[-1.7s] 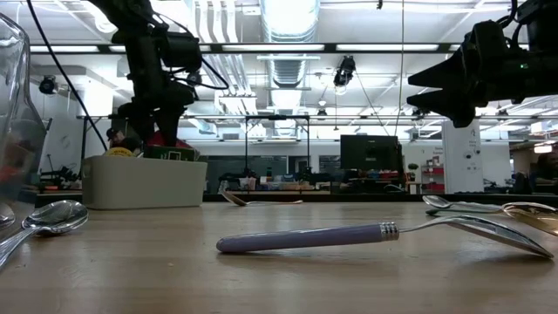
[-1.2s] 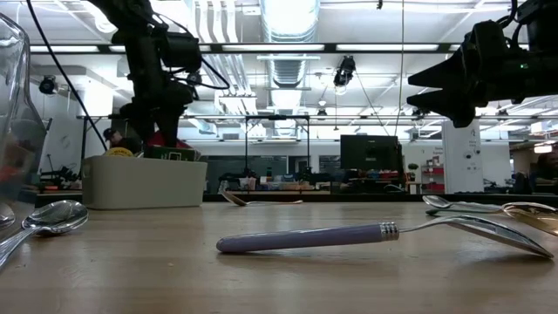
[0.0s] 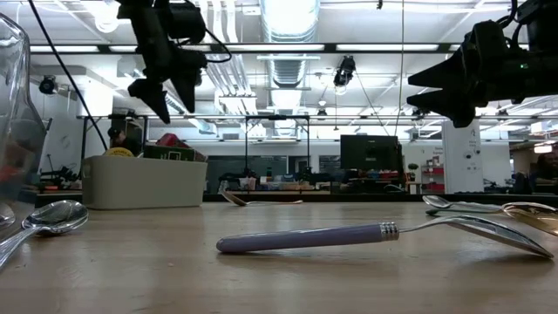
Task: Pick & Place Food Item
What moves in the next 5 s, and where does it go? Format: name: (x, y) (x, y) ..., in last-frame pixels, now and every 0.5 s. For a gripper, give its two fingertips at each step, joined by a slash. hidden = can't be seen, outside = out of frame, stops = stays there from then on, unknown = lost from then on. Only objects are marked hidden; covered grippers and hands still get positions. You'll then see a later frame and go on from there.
robot's left gripper: (167, 124)/(190, 114) (213, 103)/(230, 84) (243, 91)/(256, 69) (243, 98)/(259, 88) (224, 90)/(237, 77) (202, 48)/(198, 25) (173, 28)/outside (168, 38)/(158, 10) (169, 58)/(161, 31) (169, 58)/(161, 31) (160, 81)/(151, 59)

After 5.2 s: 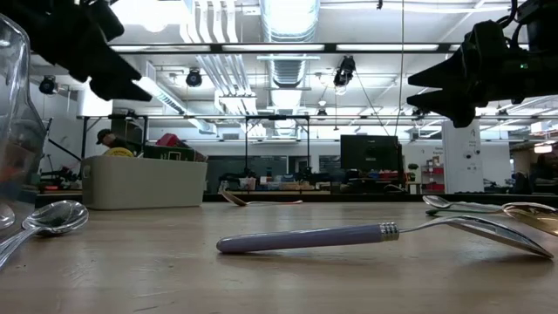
robot's left gripper: (152, 97)/(142, 77) (142, 119)/(130, 104) (133, 161)/(119, 154) (135, 167)/(123, 161) stops
robot's right gripper: (407, 82)/(406, 101) (407, 79)/(406, 102) (404, 88)/(415, 107) (414, 128)/(441, 133) (432, 164)/(461, 162) (447, 203)/(478, 200) (453, 214)/(479, 210) (459, 212)/(463, 212) (458, 211)/(462, 211) (454, 208)/(457, 208) (455, 208)/(456, 208)

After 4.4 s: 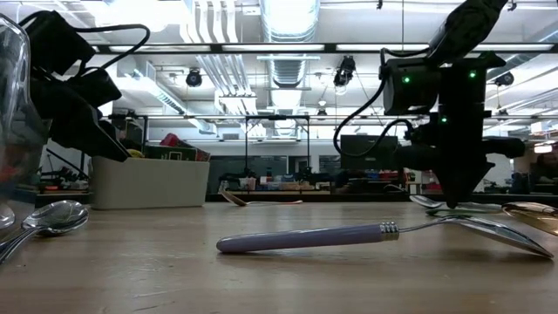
silver spoon: (455, 205) (455, 205) (452, 199) (440, 174) hidden hidden hidden hidden hidden hidden hidden
robot's right gripper: (454, 208)/(458, 207) (454, 208)/(457, 208) (455, 208)/(456, 208) (417, 155)/(417, 155) (433, 18)/(433, 19) outside outside outside outside outside outside

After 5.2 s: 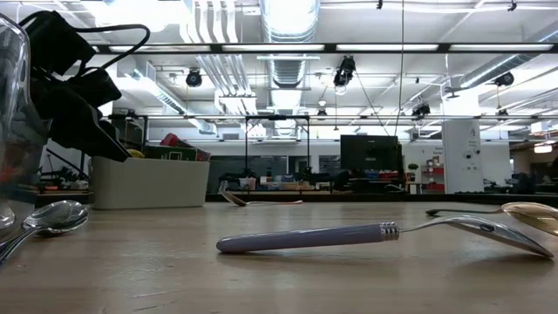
gold spoon with dark handle: (506, 214) (506, 214) (506, 214) (506, 214) (506, 214) (506, 214) (509, 214) (507, 211) (490, 202) (446, 90) (423, 2)
robot's right gripper: outside outside/(455, 7) (416, 108)/(427, 113) (443, 162)/(459, 163) (466, 201)/(485, 204) (475, 218)/(495, 220) (481, 224)/(495, 225) (489, 226)/(492, 226) (468, 213)/(471, 213) (415, 101)/(417, 102) outside

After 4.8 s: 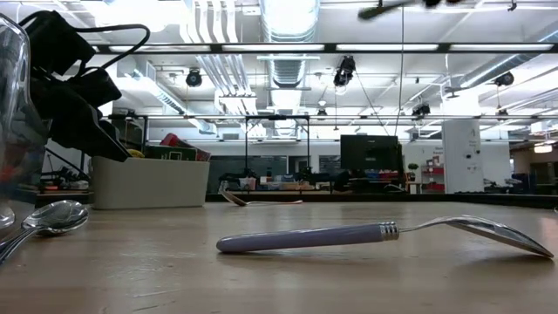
robot's right gripper: (426, 6)/(428, 9) outside outside outside outside outside outside outside outside/(497, 8) (454, 69)/(469, 70) (509, 127)/(524, 122)

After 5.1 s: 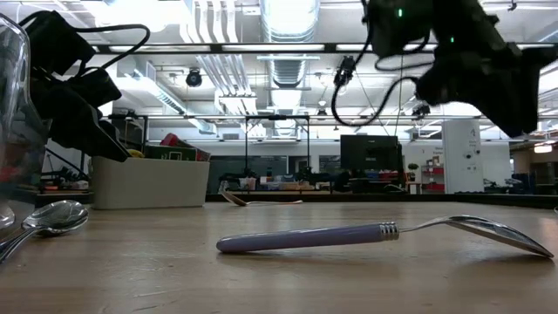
robot's right gripper: (519, 136)/(533, 132) (541, 174)/(556, 171) outside (554, 222)/outside (462, 210)/(476, 209) (445, 185)/(460, 185) (484, 208)/(502, 205) (479, 218)/(498, 216) (479, 219)/(497, 217) (483, 218)/(485, 218) (481, 218)/(484, 218)

